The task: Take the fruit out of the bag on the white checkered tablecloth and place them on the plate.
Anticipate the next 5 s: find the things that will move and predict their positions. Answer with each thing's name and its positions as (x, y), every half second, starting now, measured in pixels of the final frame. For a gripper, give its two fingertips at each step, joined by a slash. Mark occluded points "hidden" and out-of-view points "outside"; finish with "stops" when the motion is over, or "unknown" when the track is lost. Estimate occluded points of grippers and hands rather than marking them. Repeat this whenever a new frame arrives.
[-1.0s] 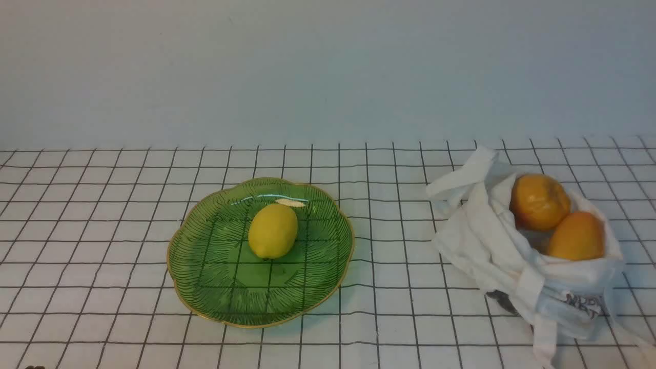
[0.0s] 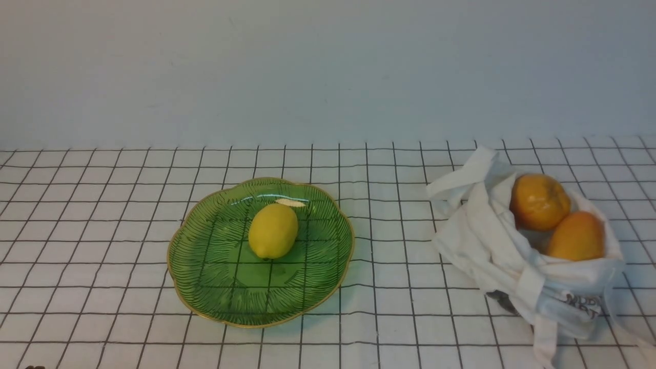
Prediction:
orange-red pear: (539, 203) (539, 203) (539, 203) (540, 204) (541, 206) (541, 209) (538, 204) (538, 205) (535, 203) (543, 187) (569, 151)
robot's right gripper: outside outside outside (583, 178)/(612, 179) (526, 187)/(577, 185) (525, 202)/(559, 201) (555, 197)/(555, 197) (516, 190)/(554, 187) (498, 206)/(544, 199) (513, 201)/(552, 194) (557, 139)/(605, 132)

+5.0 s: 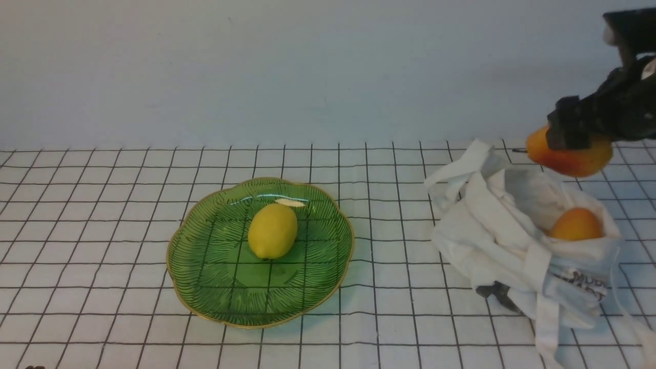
orange-red pear: (569, 151) (450, 142) (292, 253) (284, 275) stops
robot's right gripper: (557, 139)/(605, 132) (423, 133)/(465, 124) (285, 261)/(321, 241) (286, 260)/(329, 235) (561, 66)/(562, 66) outside outside outside outside outside outside

